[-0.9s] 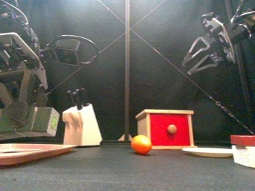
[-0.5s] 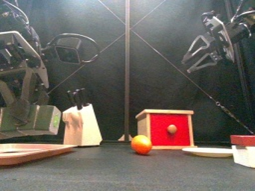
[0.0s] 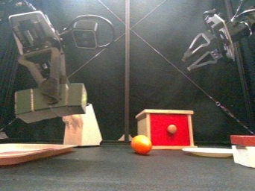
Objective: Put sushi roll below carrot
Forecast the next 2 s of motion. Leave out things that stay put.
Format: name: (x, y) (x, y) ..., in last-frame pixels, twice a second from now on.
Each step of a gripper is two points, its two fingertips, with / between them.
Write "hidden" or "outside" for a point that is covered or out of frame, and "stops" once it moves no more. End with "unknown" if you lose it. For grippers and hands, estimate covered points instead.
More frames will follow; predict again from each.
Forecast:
dark green sushi roll: (51, 102) (95, 105) (115, 122) (116, 140) (118, 145)
robot's left gripper: (66, 104)/(54, 86) (106, 106)/(100, 89) (124, 123)/(120, 113) (125, 135)/(122, 129) (125, 139)/(123, 134)

